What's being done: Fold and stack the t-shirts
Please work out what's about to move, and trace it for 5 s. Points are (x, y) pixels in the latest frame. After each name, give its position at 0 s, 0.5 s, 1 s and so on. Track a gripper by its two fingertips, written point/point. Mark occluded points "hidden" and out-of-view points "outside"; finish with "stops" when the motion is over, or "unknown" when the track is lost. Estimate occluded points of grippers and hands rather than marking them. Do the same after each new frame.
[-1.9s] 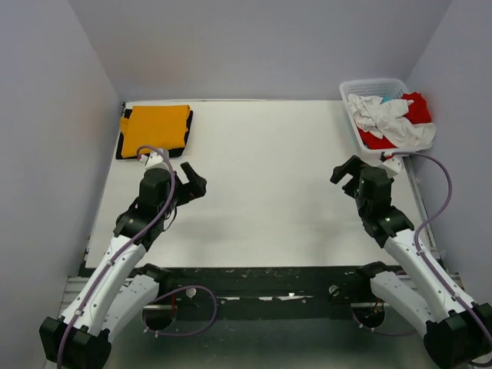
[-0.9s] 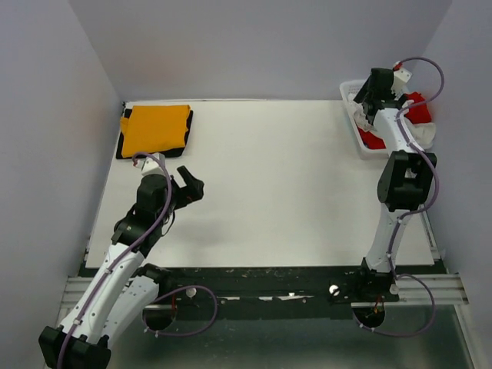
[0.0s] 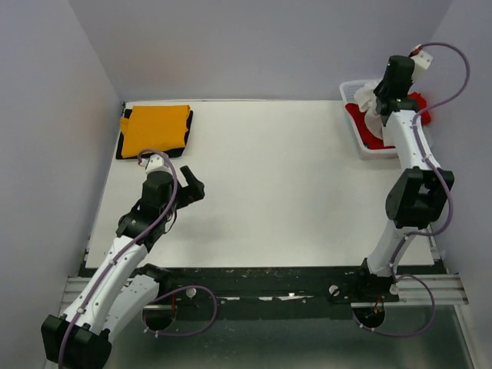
white t-shirt: (386, 113) (321, 134) (256, 155) (259, 176) (265, 191) (264, 189) (261, 188) (255, 179) (246, 166) (248, 176) (248, 191)
robot's left gripper: (176, 193)/(202, 184) (174, 190)/(198, 181) (174, 198)/(197, 186) (186, 212)/(208, 202) (209, 209)/(229, 200) (234, 191)/(235, 190) (229, 192)/(229, 192) (213, 174)/(213, 174) (159, 159)/(159, 159) (159, 166)/(159, 166) (184, 158)/(208, 149)
robot's right gripper: (386, 87)/(387, 87) (348, 28)/(348, 28) (277, 102)/(277, 102) (259, 158)/(266, 159) (288, 162)/(313, 167) (304, 188)/(328, 197) (304, 202)/(322, 210) (313, 170)/(313, 170) (370, 117)/(371, 117) (391, 117)/(391, 117) (331, 176)/(344, 182)

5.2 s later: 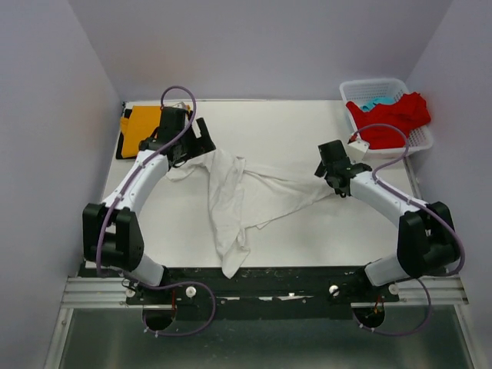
robot's left gripper: (191, 156)/(215, 147) (226, 225)/(252, 230) (226, 265)/(250, 274) (232, 223)/(256, 216) (233, 222)/(258, 224) (239, 233)/(257, 237) (244, 235)/(245, 235) (203, 219)/(203, 219) (180, 210)/(180, 209) (183, 212)/(184, 211) (184, 213)/(184, 212)
robot's right gripper: (327, 172)/(351, 184) (331, 170)/(355, 184) (328, 171)/(352, 184) (328, 173)/(352, 186) (327, 177)/(351, 189) (328, 176)/(352, 188) (328, 174)/(352, 187) (325, 183)/(349, 194) (326, 198)/(350, 210) (330, 207)/(351, 217) (331, 198)/(351, 209)

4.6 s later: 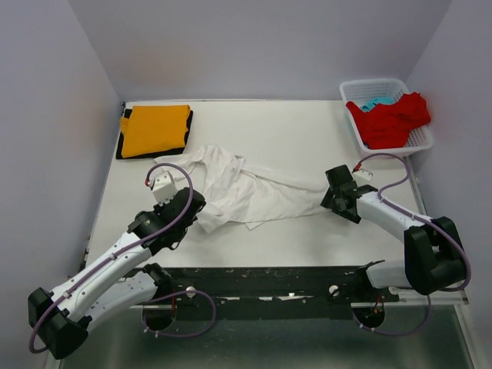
white t-shirt: (241, 190) (241, 190) (241, 190) (249, 184) (260, 163) (265, 153) (268, 159) (265, 154) (264, 147) (265, 163) (265, 162)
robot's left gripper: (183, 212)/(184, 212) (184, 213)/(184, 212) (184, 213)/(184, 212) (181, 210)/(182, 210) (142, 145)/(143, 145) (71, 119)/(72, 119) (115, 90)/(116, 90) (115, 34)/(116, 34) (150, 114)/(151, 114) (193, 209)/(194, 209) (195, 232)/(196, 231)
robot's right gripper: (330, 205)/(351, 216) (330, 196)/(351, 207) (332, 203)/(345, 210) (336, 195)/(336, 195) (370, 103)/(370, 103) (448, 58)/(449, 58) (394, 61)/(395, 61) (371, 43)/(372, 43) (366, 97)/(367, 97) (352, 174)/(352, 174) (351, 191)/(351, 191)

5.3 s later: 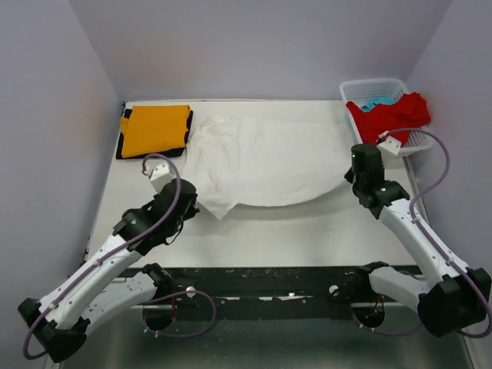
white t-shirt: (265, 161) (263, 169) (265, 196) (274, 209) (266, 210) (267, 204) (269, 197) stops
robot's left gripper: (191, 202)/(192, 201) (117, 143)/(118, 143) (66, 158)/(66, 158) (169, 109)/(169, 109) (197, 117)/(198, 117) (209, 111)/(210, 111) (206, 114)/(222, 107) (202, 127)/(225, 118) (213, 210)/(236, 203) (206, 212)/(229, 204) (205, 213)/(228, 204)
robot's right gripper: (357, 170)/(357, 170) (414, 100)/(414, 100) (462, 94)/(462, 94) (380, 134)/(380, 134) (347, 151)/(348, 151) (341, 135)/(342, 135) (337, 122)/(345, 126) (310, 130)/(333, 136) (252, 148)/(272, 149) (241, 139)/(261, 141) (240, 128)/(259, 128)

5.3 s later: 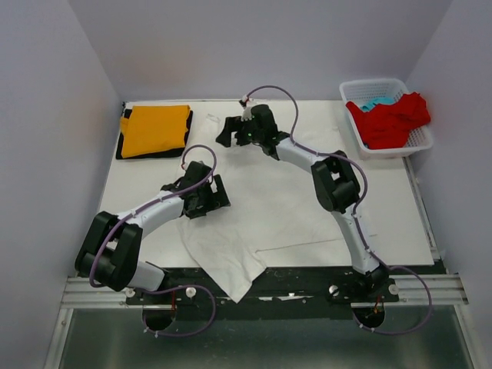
robot's left gripper: (206, 213)/(229, 204) (207, 212)/(230, 203) (207, 212)/(230, 203) (205, 202)/(228, 193) (209, 196)/(230, 184) (208, 187)/(229, 175) (209, 183)/(233, 175) (217, 246)/(243, 252) (219, 275)/(237, 283) (231, 283)/(232, 283) (241, 268)/(241, 268)
robot's right gripper: (216, 141)/(233, 137) (201, 146)/(217, 144) (232, 117)/(249, 120) (261, 118)/(282, 120) (298, 171)/(320, 179) (321, 170)/(340, 185) (330, 168)/(349, 184) (345, 173)/(364, 191) (344, 181)/(363, 199) (349, 183)/(368, 203) (356, 199)/(372, 222)

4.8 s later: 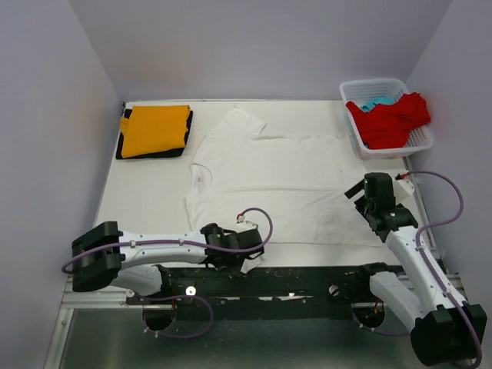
white t-shirt: (273, 188) (273, 188) (273, 188) (273, 188) (273, 188) (273, 186) (272, 181) (272, 176) (272, 172) (273, 169) (273, 168)
robot's left gripper: (233, 273)/(234, 273) (241, 264)/(242, 265) (239, 260)/(240, 260) (238, 258)/(239, 258) (236, 256)/(237, 256) (237, 252)/(237, 252) (235, 227)/(235, 227) (225, 192)/(226, 192) (225, 168)/(225, 168) (213, 151)/(231, 152) (219, 173)/(243, 171)
robot's right gripper: (353, 192)/(372, 213) (354, 215)/(366, 239) (357, 221)/(364, 243) (356, 224)/(364, 245) (357, 231)/(360, 240) (360, 231)/(360, 231) (358, 213)/(359, 213) (354, 193)/(355, 193) (353, 187)/(354, 187) (347, 168)/(359, 184) (333, 172)/(353, 188)

